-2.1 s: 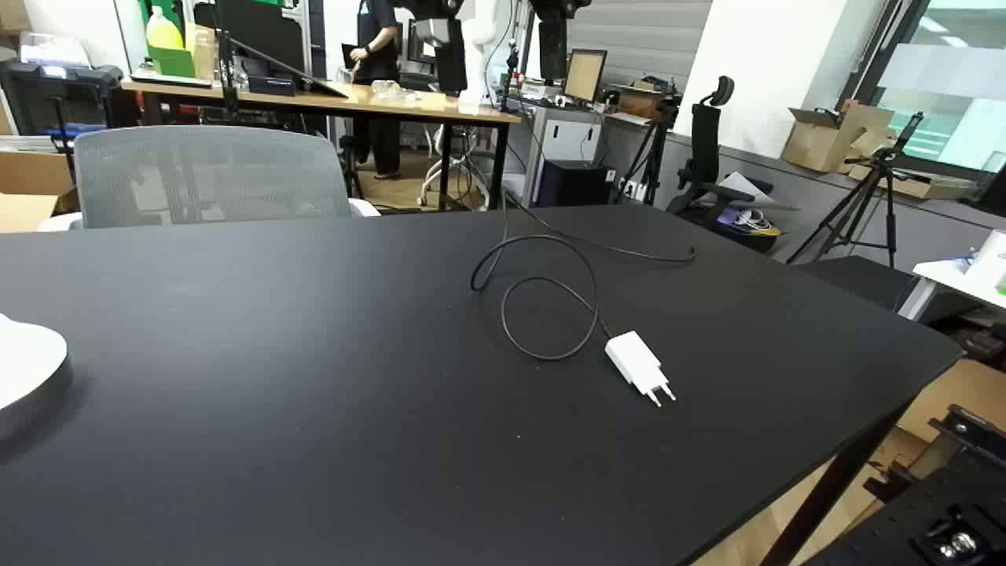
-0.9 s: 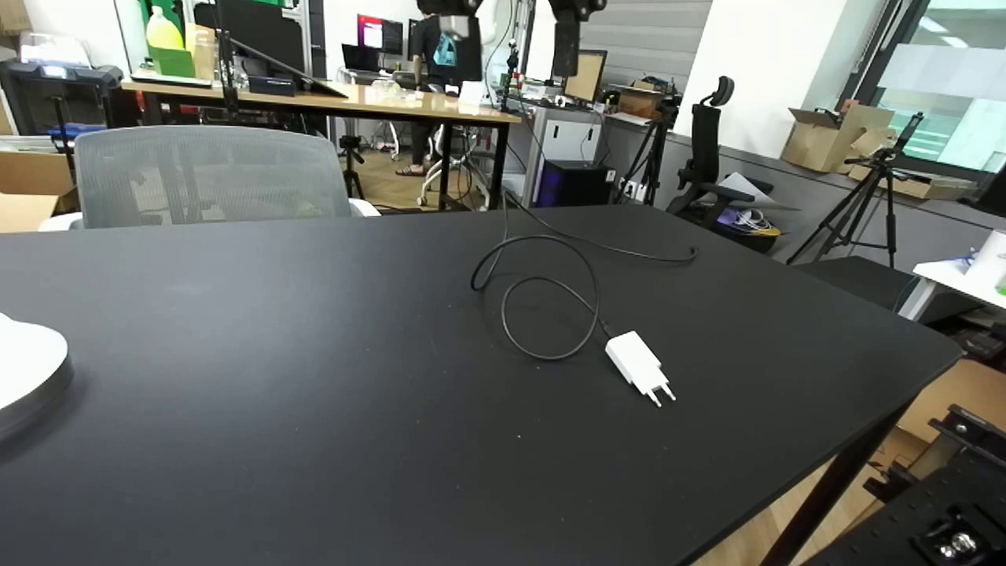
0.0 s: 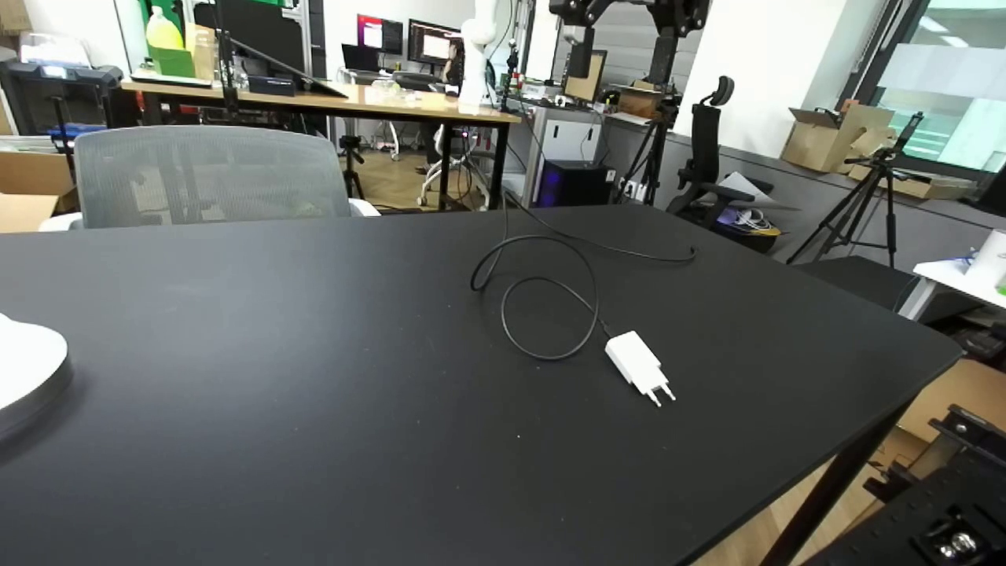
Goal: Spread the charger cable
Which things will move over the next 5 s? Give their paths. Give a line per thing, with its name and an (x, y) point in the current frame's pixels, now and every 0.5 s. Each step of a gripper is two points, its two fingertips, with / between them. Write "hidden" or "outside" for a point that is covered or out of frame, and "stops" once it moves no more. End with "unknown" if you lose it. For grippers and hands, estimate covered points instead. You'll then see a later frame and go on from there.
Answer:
gripper: (654, 80)/(582, 76) (694, 101)/(625, 95) (648, 112)/(586, 103) (633, 118)/(573, 109) (613, 132)/(557, 120) (586, 162)/(534, 154) (550, 174)/(501, 168) (541, 191)/(493, 187) (539, 199)/(491, 197) (525, 205)/(498, 204) (503, 199)/(500, 199)

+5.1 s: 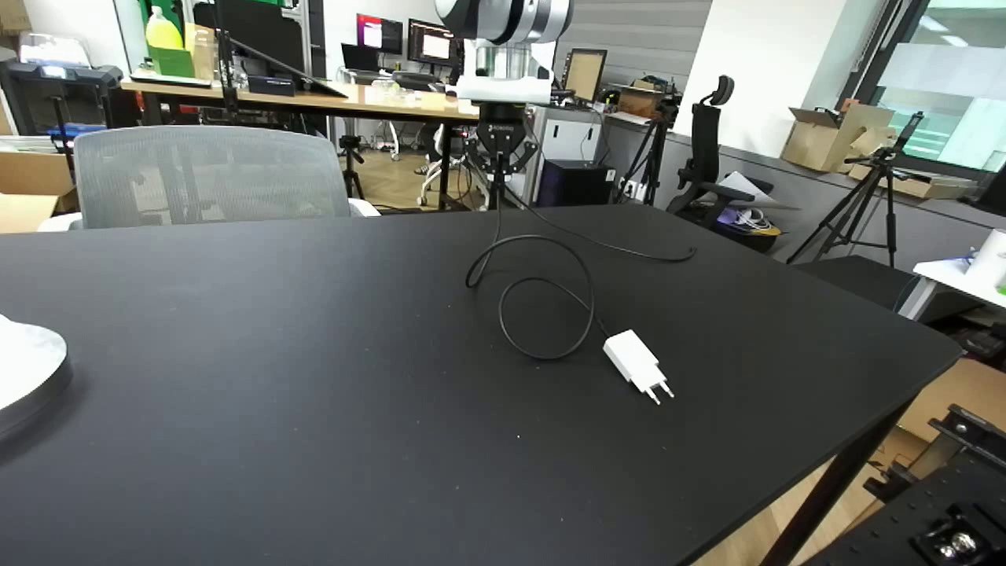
white charger with black cable: (575, 300) (564, 295) (553, 289) (545, 285) (545, 272) (540, 254) (529, 250) (535, 299) (541, 349) (553, 371) (567, 385)
gripper: (501, 196)/(498, 196) (481, 175)/(478, 174) (483, 173)/(479, 173) (498, 167)/(494, 167) (511, 139)/(507, 139) (516, 79)/(512, 79) (483, 66)/(478, 66) (487, 122)/(481, 122) (550, 185)/(545, 185) (568, 251)/(563, 251) (576, 287)/(571, 288)

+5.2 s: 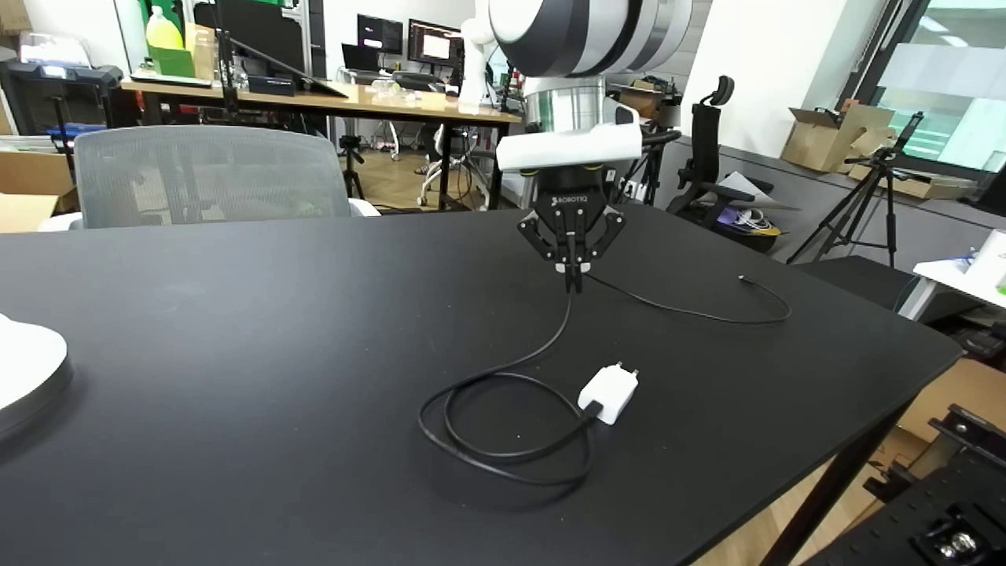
gripper: (576, 290)/(572, 290) (578, 292)/(562, 292) (583, 252)/(530, 256) (642, 166)/(563, 178) (691, 148)/(610, 151) (688, 148)/(607, 151) (659, 173)/(588, 163) (633, 236)/(583, 213) (609, 259)/(576, 230) (599, 284)/(571, 260) (585, 285)/(574, 275)

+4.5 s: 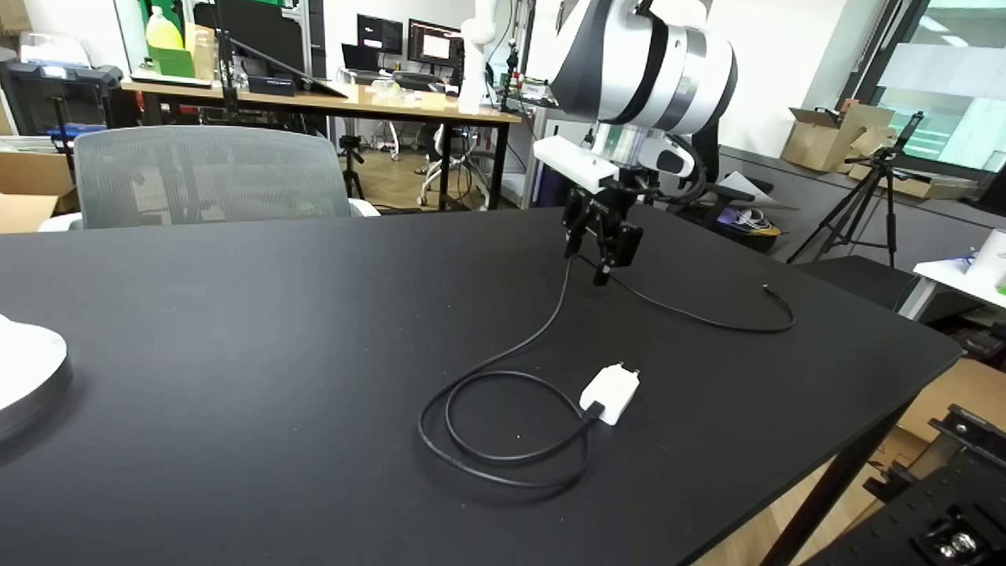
white charger with black cable: (575, 380) (575, 380) (572, 382) (568, 384) (565, 382) (569, 381) (595, 402) (621, 420) (639, 426) (639, 429) (650, 438)
gripper: (600, 283)/(571, 258) (586, 285)/(574, 275) (579, 269)/(577, 268) (588, 237)/(585, 236) (616, 209)/(612, 209) (622, 216)/(618, 217) (644, 245)/(642, 247) (673, 272)/(673, 274) (681, 284)/(682, 286) (670, 293)/(671, 295) (627, 307)/(630, 308)

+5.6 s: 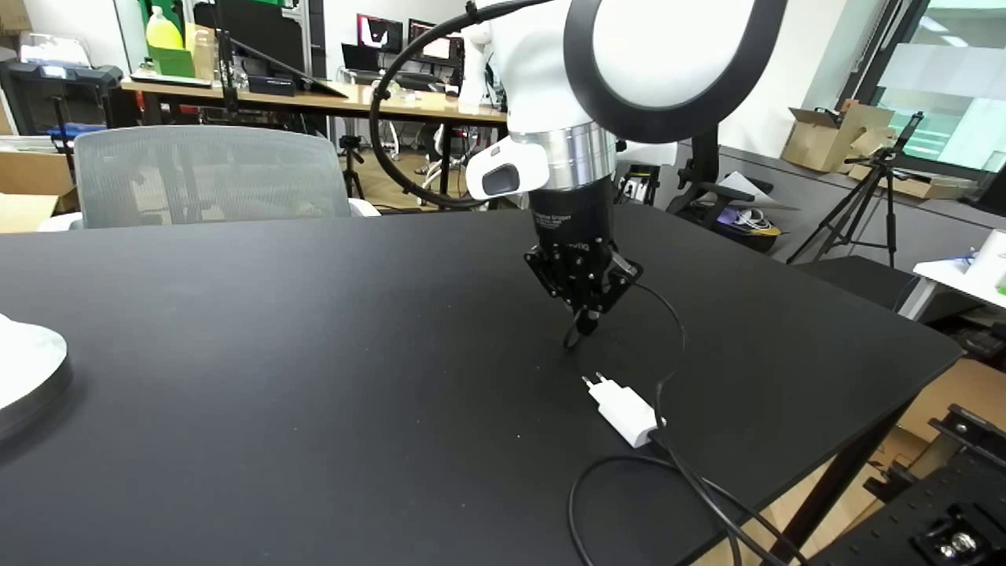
white charger with black cable: (663, 448) (657, 445) (635, 431) (629, 427) stops
gripper: (583, 328)/(587, 329) (564, 324)/(598, 335) (534, 283)/(590, 312) (520, 237)/(553, 271) (574, 186)/(582, 208) (599, 188)/(600, 207) (626, 207)/(606, 222) (637, 219)/(607, 231) (628, 221)/(585, 228) (629, 242)/(581, 244) (619, 246)/(571, 244)

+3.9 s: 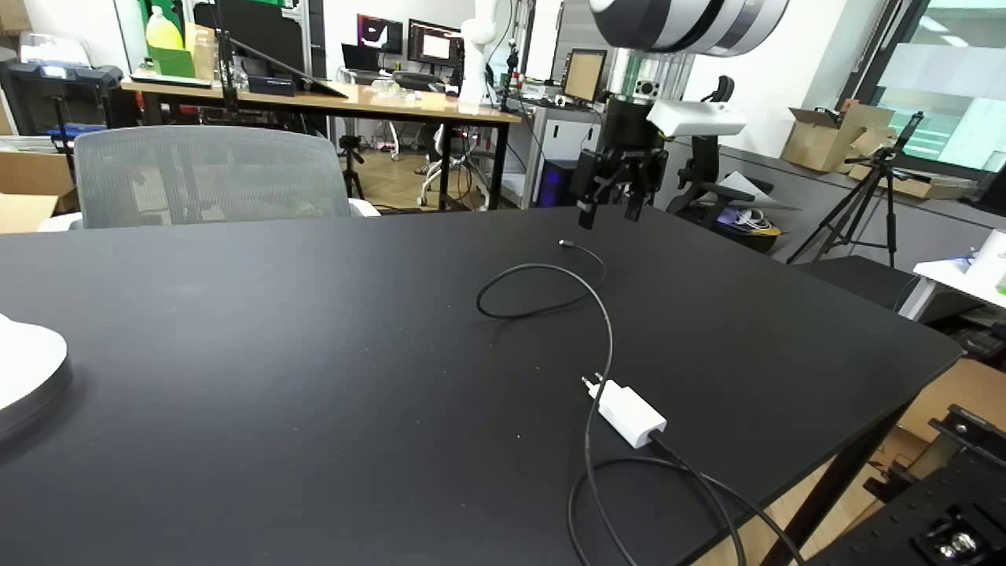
white charger with black cable: (629, 426) (629, 426) (629, 426) (628, 426) (624, 425) (621, 425) (615, 424) (606, 420) (596, 417) (604, 413) (621, 415)
gripper: (629, 219)/(587, 227) (630, 240)/(582, 243) (620, 245)/(571, 244) (622, 253)/(572, 252) (621, 258)/(574, 260) (595, 260)/(574, 262) (583, 248)/(580, 248) (582, 225)/(579, 226) (600, 229)/(596, 230) (665, 233)/(660, 234) (726, 263)/(722, 265)

